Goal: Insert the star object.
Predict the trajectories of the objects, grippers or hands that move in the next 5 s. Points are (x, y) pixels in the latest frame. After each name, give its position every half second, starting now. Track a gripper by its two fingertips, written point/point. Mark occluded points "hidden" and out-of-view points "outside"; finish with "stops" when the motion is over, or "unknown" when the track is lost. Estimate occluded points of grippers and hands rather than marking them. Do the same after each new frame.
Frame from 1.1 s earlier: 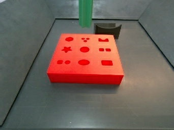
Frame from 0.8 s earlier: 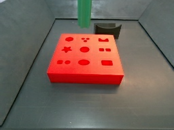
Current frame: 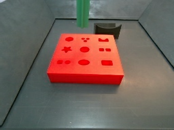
green star-shaped peg: (83, 1) (81, 6) (77, 18) (72, 21) (67, 25) (66, 25) (66, 27) (65, 29) (64, 31) (67, 38) (66, 40)
gripper: outside outside (84, 4)/(73, 6) (81, 10)/(69, 11) (71, 14)/(59, 15) (73, 14)/(61, 16) (73, 16)/(61, 18) (72, 18)/(60, 20) (70, 19)/(58, 21) (73, 28)/(62, 30) (74, 32)/(63, 34)

